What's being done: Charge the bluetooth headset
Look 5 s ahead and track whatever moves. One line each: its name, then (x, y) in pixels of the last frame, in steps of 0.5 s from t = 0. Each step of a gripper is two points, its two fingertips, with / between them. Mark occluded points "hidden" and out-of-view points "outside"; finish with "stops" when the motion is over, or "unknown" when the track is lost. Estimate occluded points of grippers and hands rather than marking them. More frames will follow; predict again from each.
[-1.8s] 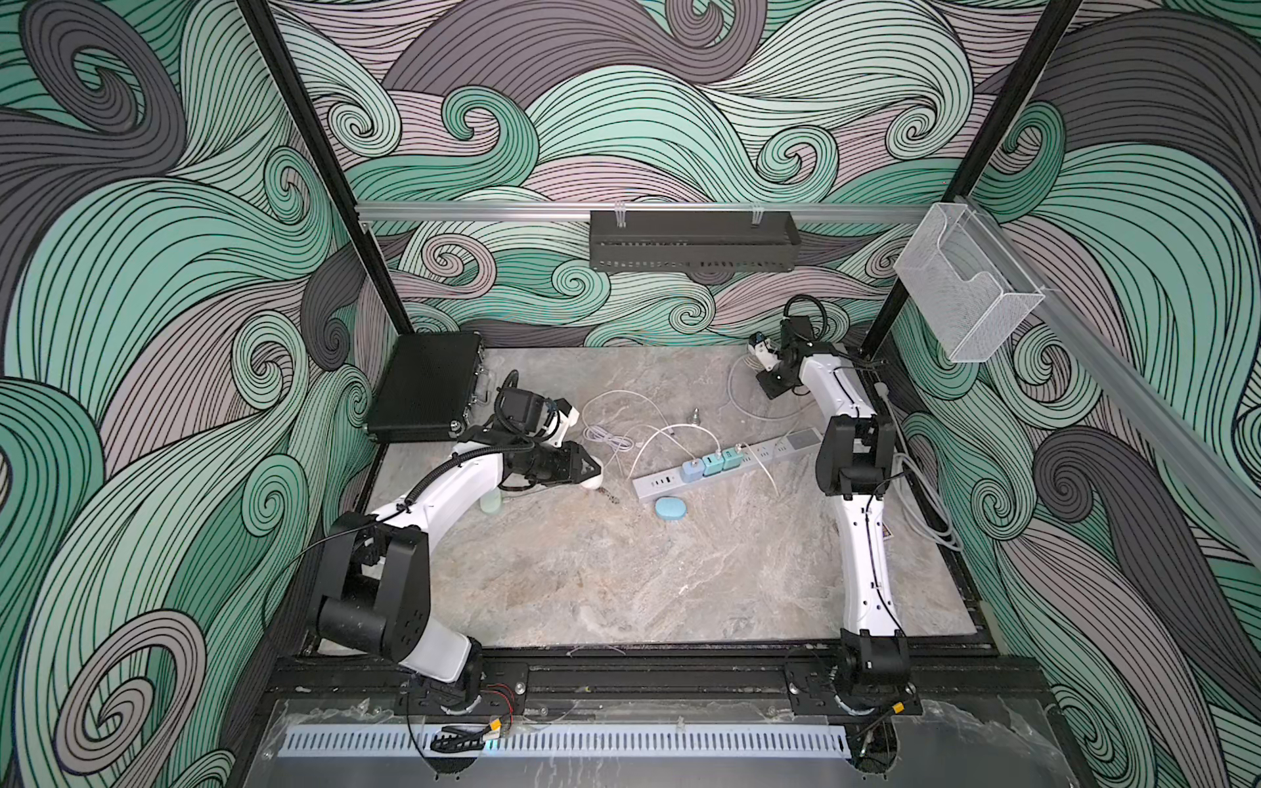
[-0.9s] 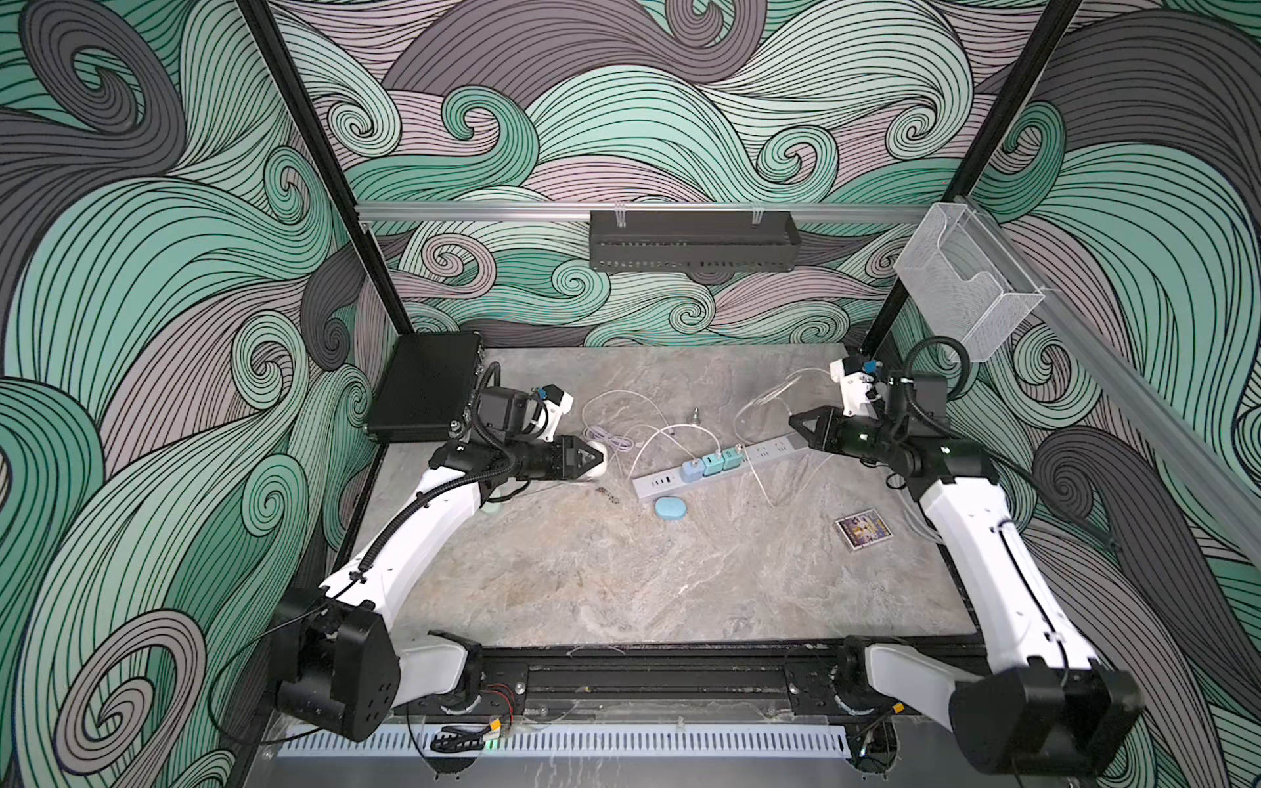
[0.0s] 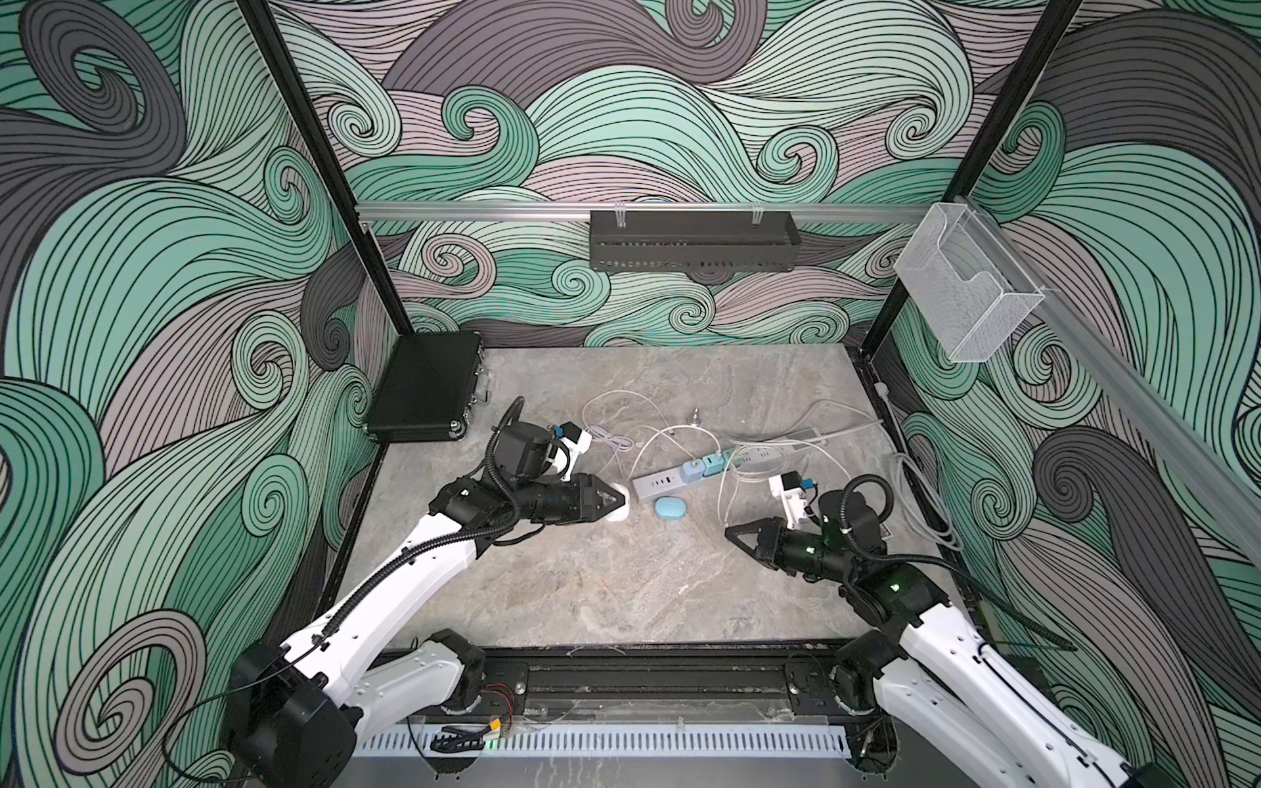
white charging cable: (757, 469) (752, 459) (759, 453) (758, 453) (753, 451) (761, 435) (759, 414) stops
robot's right gripper: (725, 533)/(727, 534) (685, 525)/(686, 526) (670, 505)/(682, 504) (685, 527)/(700, 522) (721, 515)/(737, 509) (758, 490)/(771, 481) (792, 473)/(810, 472) (808, 420)/(829, 429) (805, 384)/(813, 394) (793, 377)/(801, 387) (791, 393)/(798, 401)

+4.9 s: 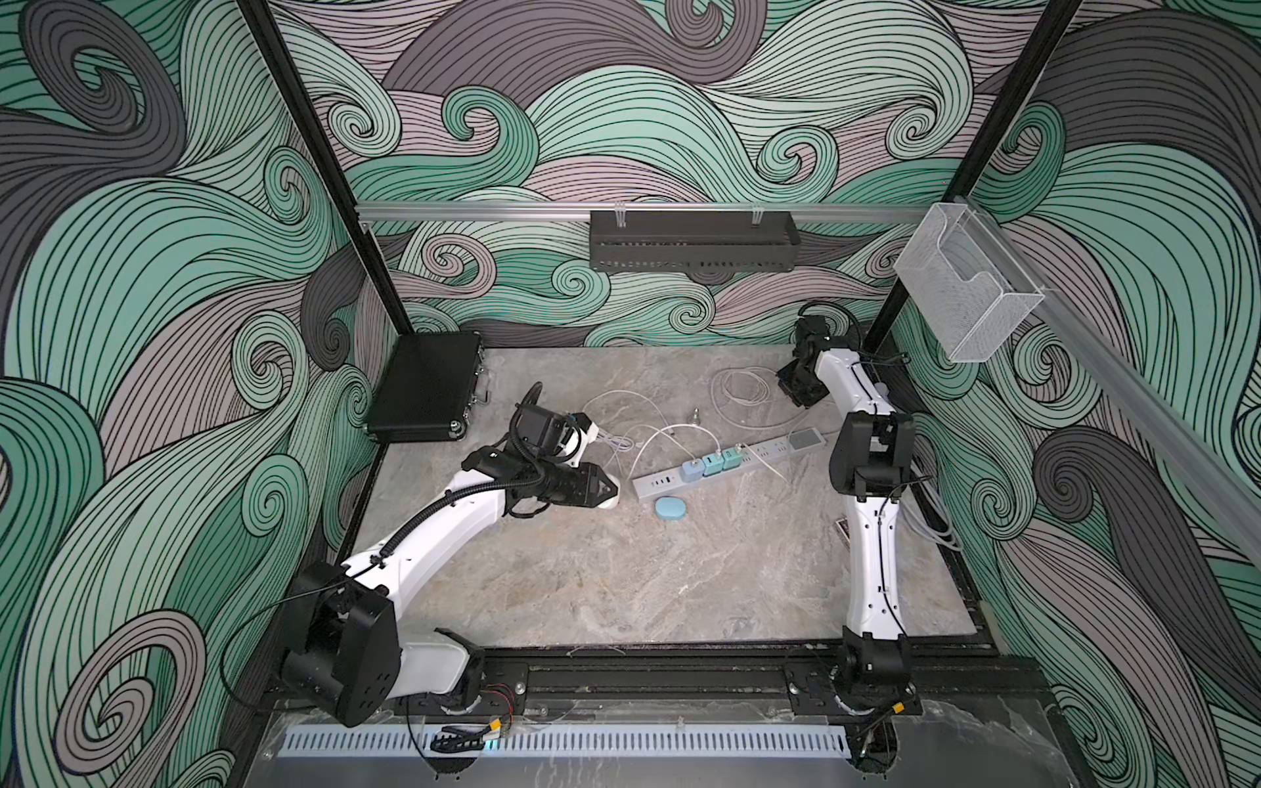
white earbud case: (607, 494) (607, 494) (607, 494) (606, 493) (604, 490) (604, 478) (606, 456) (622, 438) (643, 436) (661, 449) (667, 450)
white charging cable: (755, 410) (755, 410) (755, 410) (755, 410) (755, 411) (757, 421) (762, 440) (761, 468) (759, 488) stops
robot's left gripper: (599, 491)/(614, 492) (600, 493)/(615, 493) (598, 492)/(614, 492) (597, 492)/(613, 492) (597, 491)/(612, 491) (595, 480)/(610, 480) (598, 454)/(613, 453) (608, 442)/(621, 444) (639, 432)/(650, 440) (655, 444)/(665, 456) (661, 445)/(670, 458)
robot's right gripper: (791, 392)/(798, 400) (793, 382)/(799, 388) (791, 391)/(797, 397) (791, 392)/(797, 397) (791, 393)/(793, 394) (793, 357)/(795, 358) (769, 380)/(770, 380) (730, 450)/(730, 449) (709, 472)/(710, 471) (699, 480)/(700, 480) (694, 479)/(695, 479)

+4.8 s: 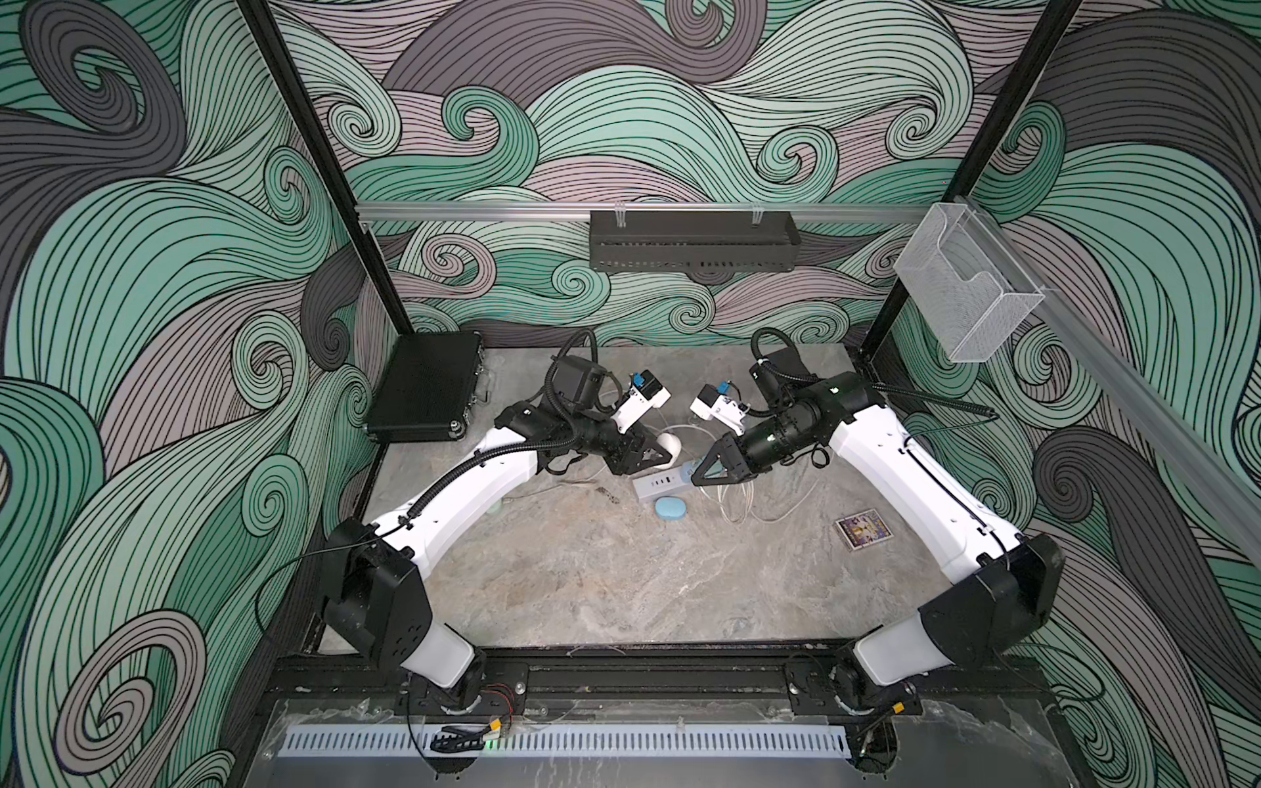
white earbud case: (666, 449) (670, 451) (677, 453) (680, 455) (682, 457) (686, 458) stops
robot's left gripper: (659, 445)/(669, 458) (662, 445)/(671, 459) (669, 450)/(678, 463) (671, 451)/(680, 465) (674, 453)/(683, 467) (677, 456)/(686, 469) (683, 456)/(693, 471) stops

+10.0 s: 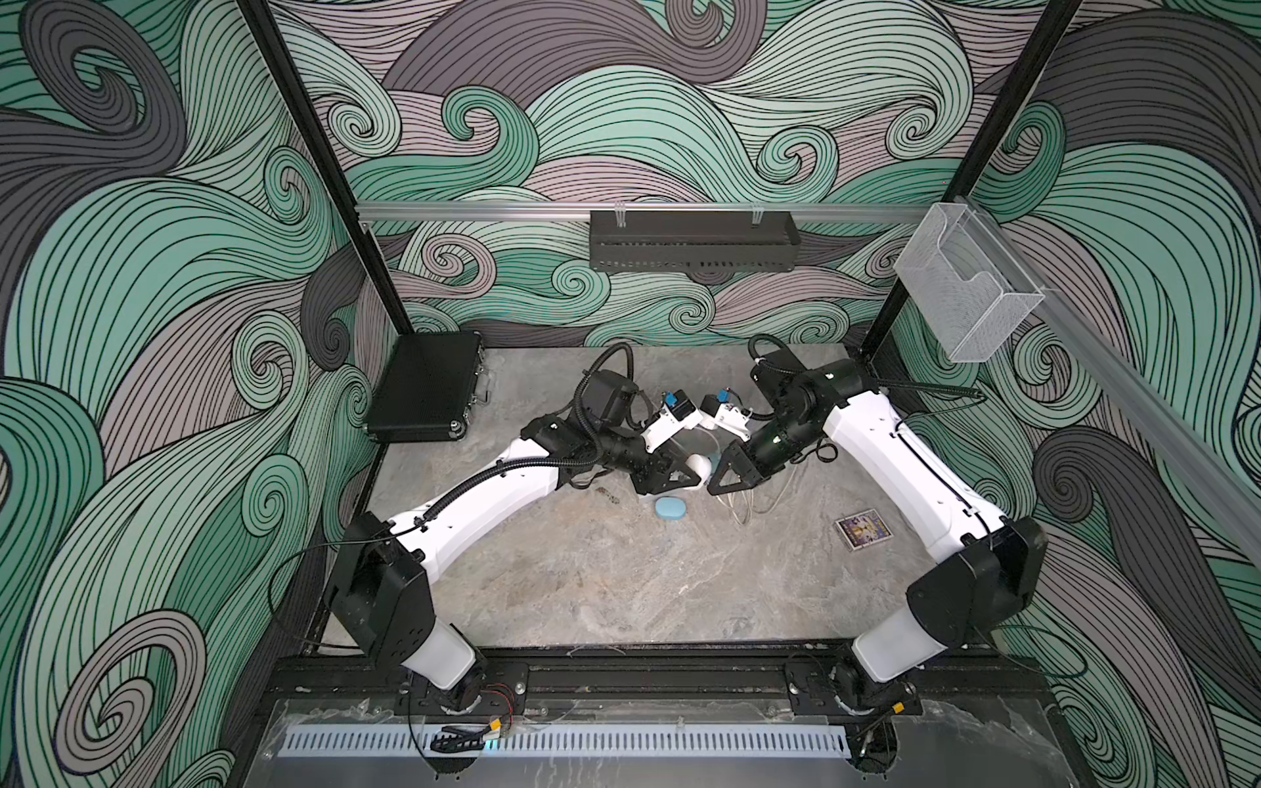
white earbud case: (697, 467) (697, 467) (697, 467) (697, 466) (698, 464) (700, 463) (701, 463) (695, 461) (688, 463) (689, 461) (670, 498)
robot's left gripper: (690, 466)/(698, 481) (692, 467)/(699, 482) (690, 467)/(698, 482) (692, 466)/(700, 482) (693, 465)/(701, 480) (694, 465)/(704, 479) (697, 467)/(707, 479) (691, 467)/(702, 478) (680, 465)/(693, 476) (678, 461)/(692, 472) (660, 490)/(675, 498)
robot's right gripper: (711, 491)/(712, 491) (713, 488)/(715, 488) (708, 489)/(710, 489) (712, 484)/(714, 483) (711, 482)/(713, 481) (712, 481)/(713, 480) (714, 479)/(716, 478) (706, 475)/(708, 475) (700, 475)/(701, 475) (696, 473)/(704, 471) (747, 458)/(765, 454)

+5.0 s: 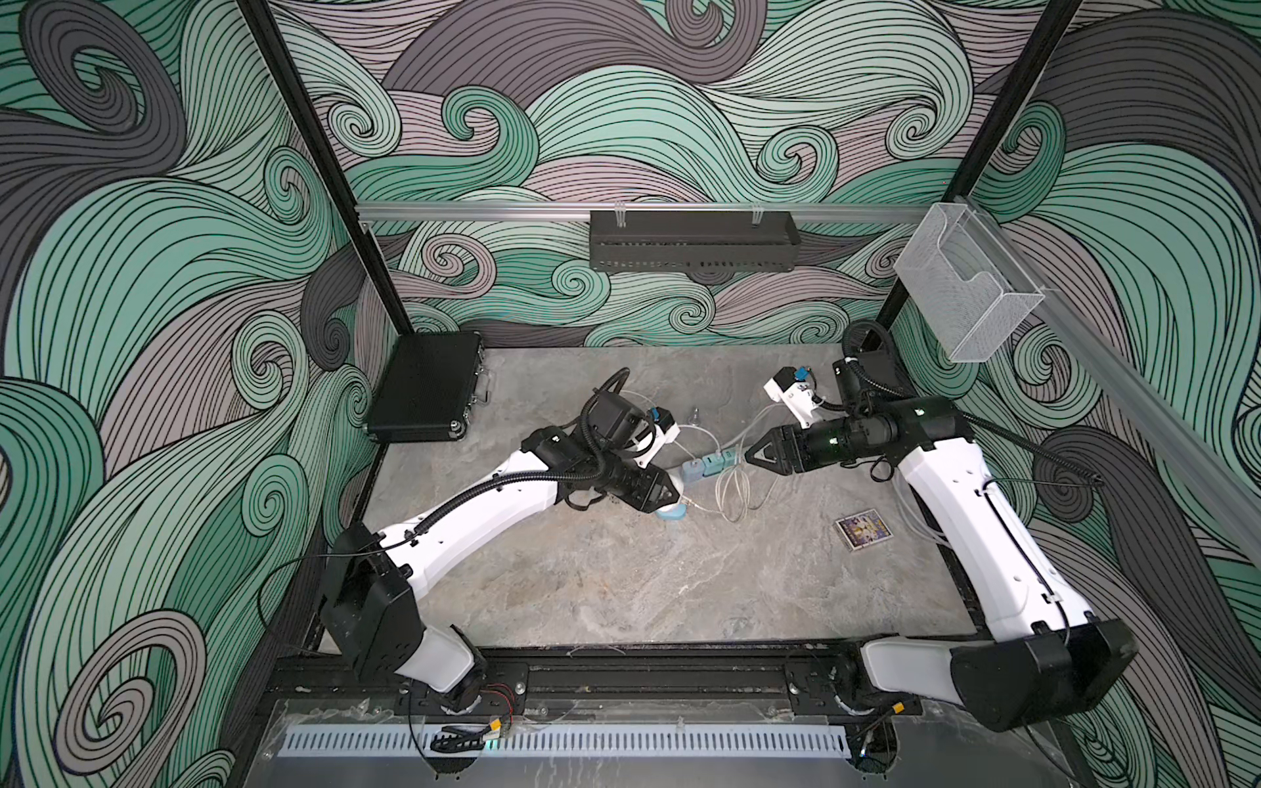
white earbud case: (670, 498) (645, 556) (723, 532) (743, 542) (736, 536) (725, 526) hidden (725, 526) stops
white charging cable: (737, 483) (727, 499) (761, 481) (768, 462) (754, 447) (738, 435) stops
robot's left gripper: (660, 490)/(675, 498) (637, 555)/(655, 558) (714, 529)/(733, 531) (731, 542)/(752, 545) (710, 523)/(738, 532) (587, 522)/(613, 530) (562, 526)/(588, 529) stops
robot's right gripper: (747, 458)/(765, 454) (766, 461)/(790, 463) (803, 461)/(828, 472) (808, 458)/(832, 471) (781, 473)/(805, 477) (718, 510)/(734, 494) (686, 524)/(696, 499) (676, 515)/(684, 489) (673, 519)/(679, 493) (671, 518)/(676, 496) (672, 519)/(675, 502)

